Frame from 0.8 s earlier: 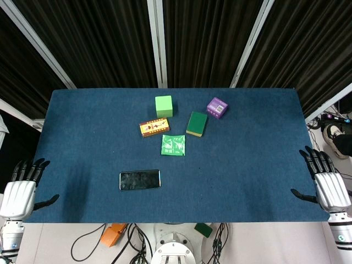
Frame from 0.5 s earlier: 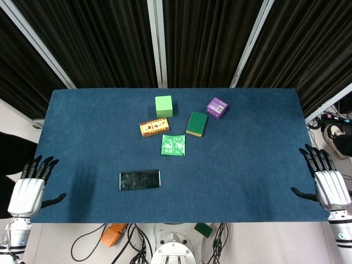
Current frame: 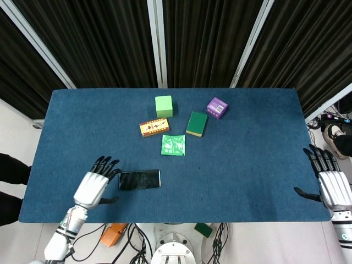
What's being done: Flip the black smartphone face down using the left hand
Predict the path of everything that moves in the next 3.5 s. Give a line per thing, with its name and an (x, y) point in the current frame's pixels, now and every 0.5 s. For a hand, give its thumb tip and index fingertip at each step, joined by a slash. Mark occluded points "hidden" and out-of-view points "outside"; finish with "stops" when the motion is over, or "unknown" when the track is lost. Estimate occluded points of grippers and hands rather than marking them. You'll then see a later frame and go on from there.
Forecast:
black smartphone with light blue back: (140, 180) (140, 180) (140, 180) (140, 179) (139, 178) (137, 170) (138, 167) (138, 167)
left robot hand: (118, 198)/(121, 170) (136, 196)/(139, 168) (136, 191)/(140, 168) (135, 189)/(140, 168) (135, 184)/(139, 164) (134, 174)/(141, 162) (130, 162)/(135, 148) (73, 167)/(66, 144)

